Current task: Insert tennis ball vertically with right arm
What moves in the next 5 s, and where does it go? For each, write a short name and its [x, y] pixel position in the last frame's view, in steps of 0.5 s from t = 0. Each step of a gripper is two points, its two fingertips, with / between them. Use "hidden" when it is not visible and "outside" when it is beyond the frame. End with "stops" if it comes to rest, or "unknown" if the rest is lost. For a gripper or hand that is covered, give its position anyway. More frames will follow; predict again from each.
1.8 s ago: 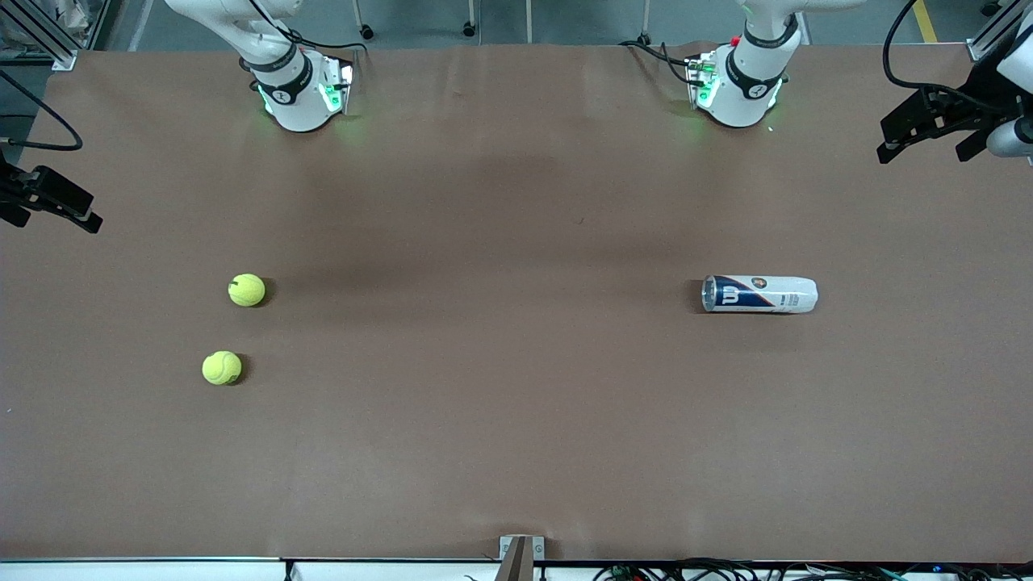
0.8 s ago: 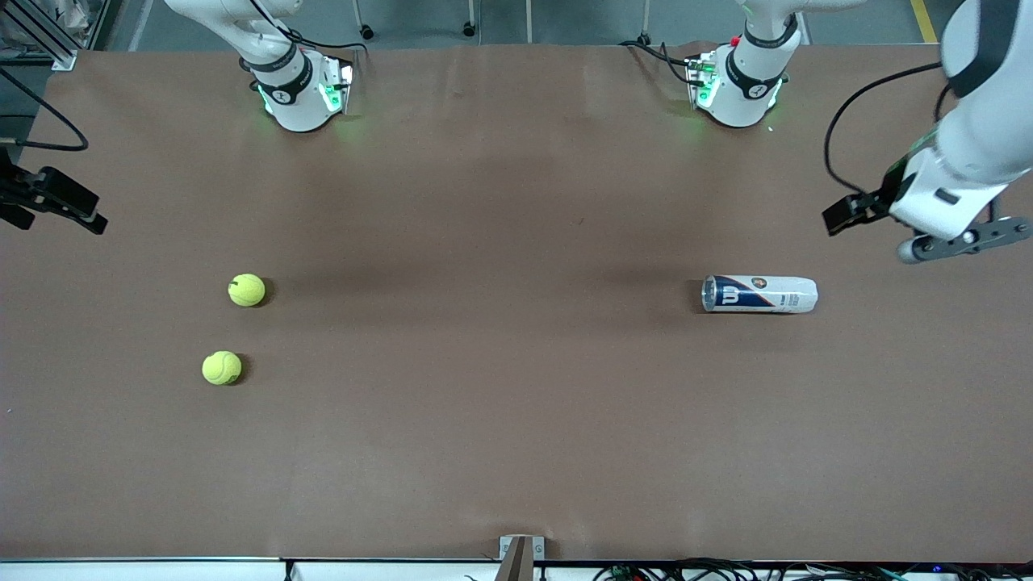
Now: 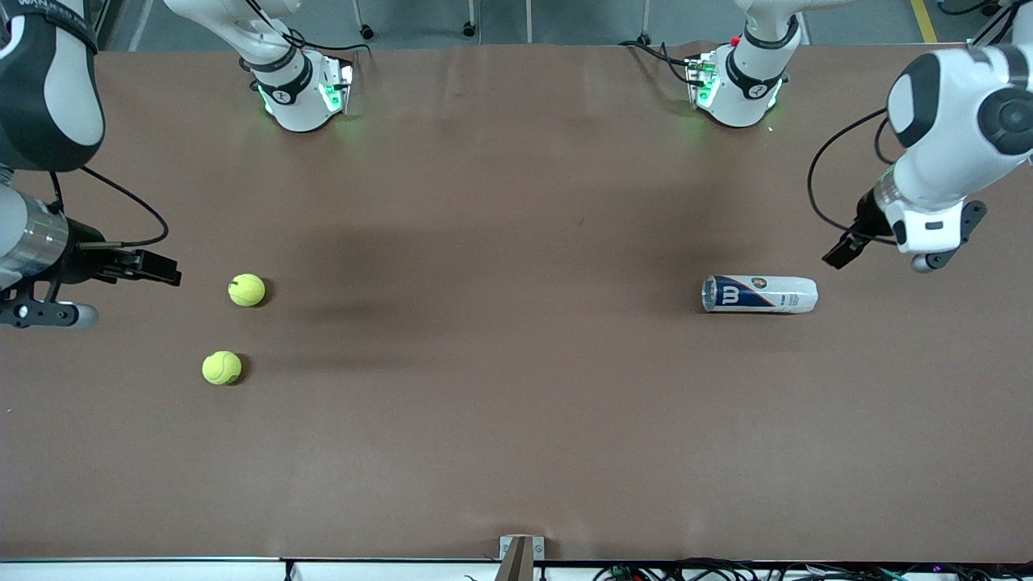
white and blue tennis ball can: [759, 294] [759, 294] [759, 294] [759, 294] [759, 294] [748, 295] [690, 302] [632, 309] [573, 318] [528, 319] [504, 304]
robot's left gripper: [828, 261]/[858, 225] [792, 308]/[802, 267] [777, 315]/[780, 273] [761, 315]/[762, 275] [757, 314]/[759, 279] [757, 313]/[759, 283] [743, 328]/[744, 298] [662, 334]/[663, 302] [570, 343]/[574, 310] [518, 338]/[522, 306] [495, 328]/[499, 297]
robot's right gripper: [118, 276]/[176, 279] [128, 302]/[184, 305] [140, 322]/[194, 326] [163, 323]/[212, 326] [172, 328]/[218, 328] [181, 347]/[225, 347] [185, 359]/[229, 360] [191, 362]/[233, 363] [196, 368]/[237, 368] [205, 369]/[234, 370] [207, 372]/[236, 372]

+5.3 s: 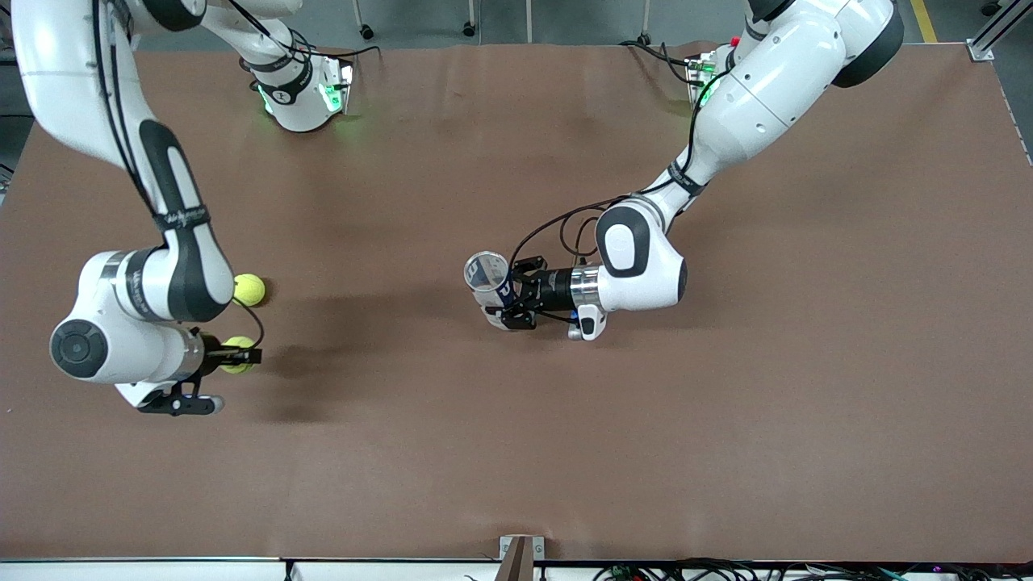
white and blue tennis ball can: [492, 290] [502, 289] [510, 287] stops
yellow tennis ball: [236, 353] [327, 293] [407, 246] [445, 252] [484, 257] [507, 265] [512, 277] [515, 282] stops
robot's left gripper: [485, 310]/[492, 281] [498, 310]/[505, 282] [500, 304]/[508, 276] stops
robot's right gripper: [224, 355]/[255, 356] [279, 291]/[313, 295] [401, 234]/[433, 246] [474, 237]/[504, 252] [490, 248]/[519, 264] [495, 255]/[523, 271] [487, 250]/[529, 275] [413, 252]/[461, 271] [220, 273]/[270, 278] [190, 275]/[231, 277] [191, 281]/[232, 282]

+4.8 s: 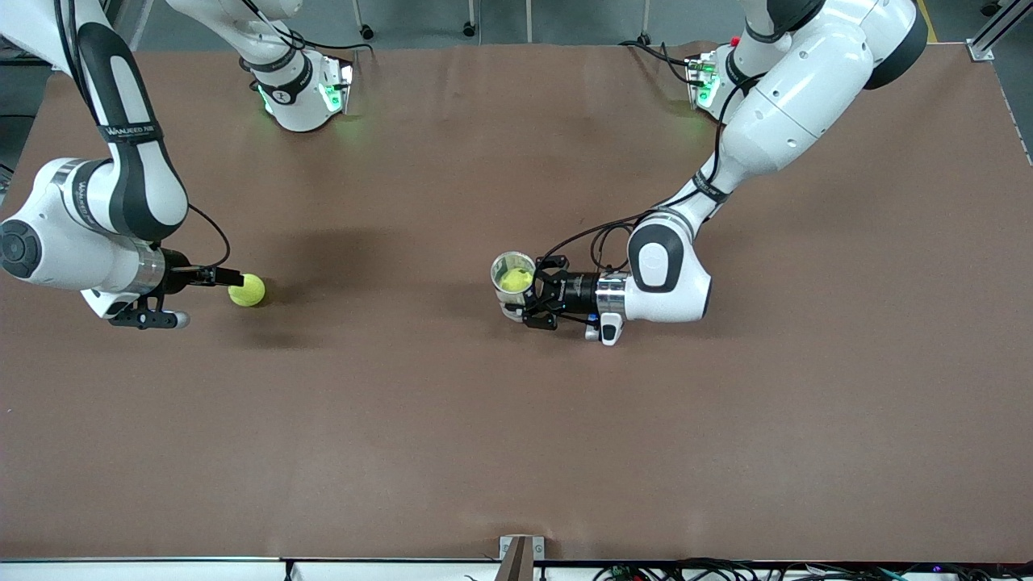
yellow tennis ball: [247, 290] [247, 290] [247, 290] [245, 289] [238, 283] [230, 277] [285, 261] [399, 238] [473, 262] [502, 272] [516, 278]
robot's right gripper: [198, 279]/[239, 280] [195, 283]/[236, 285] [213, 287]/[252, 288] [222, 290]/[258, 291] [230, 289]/[260, 291] [232, 285]/[260, 285] [241, 264]/[275, 264] [389, 232]/[424, 241] [464, 256]/[496, 269] [496, 261]/[527, 274] [502, 262]/[533, 275]

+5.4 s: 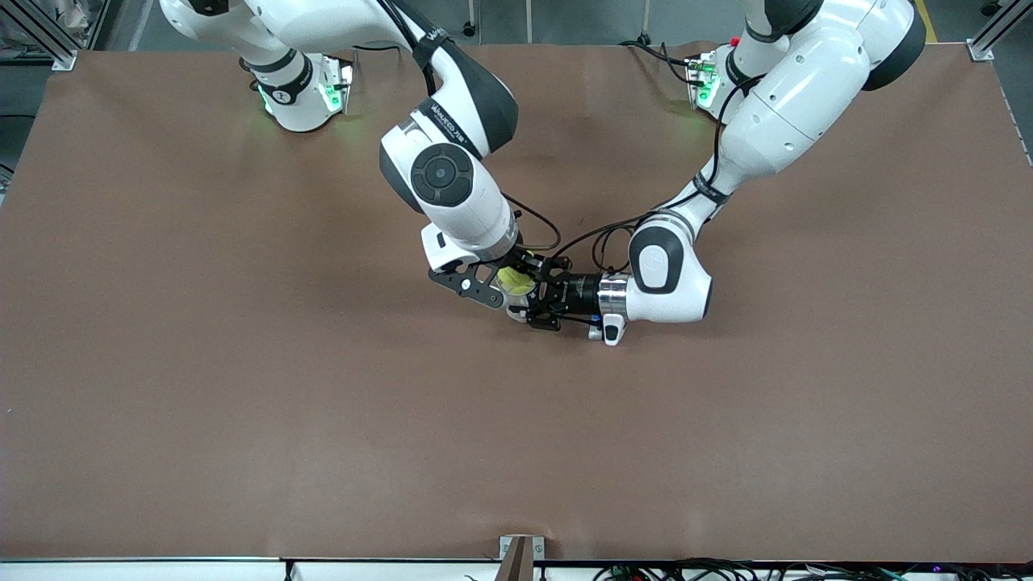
robot's left gripper: [509, 307]/[516, 275] [508, 306]/[515, 274] [507, 306]/[515, 274] [510, 310]/[519, 270] [513, 312]/[521, 272] [520, 315]/[527, 274] [528, 322]/[535, 281] [534, 320]/[541, 279] [541, 317]/[551, 278] [569, 331]/[581, 292] [634, 362]/[652, 327]
robot's right gripper: [499, 261]/[535, 275] [487, 257]/[532, 276] [386, 235]/[438, 250] [256, 205]/[312, 212] [130, 218]/[186, 218] [40, 244]/[108, 244] outside/[65, 239] stops

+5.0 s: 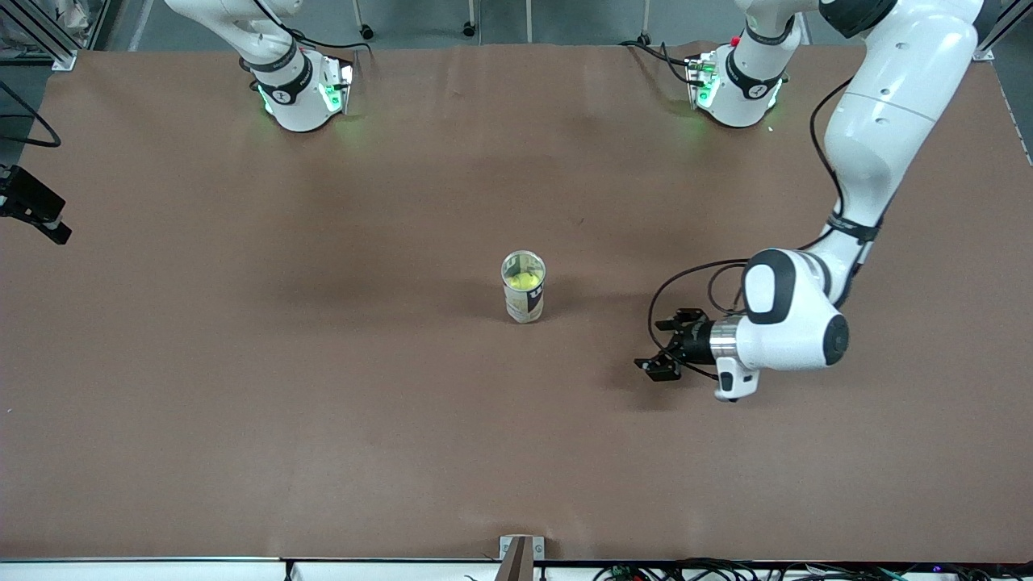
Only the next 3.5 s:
robot's left gripper: [638, 363]/[656, 328] [699, 373]/[735, 346] [741, 345]/[789, 325] [809, 292]/[871, 290] [839, 229]/[906, 233] [853, 185]/[920, 188] [859, 167]/[927, 169] [867, 157]/[936, 158]

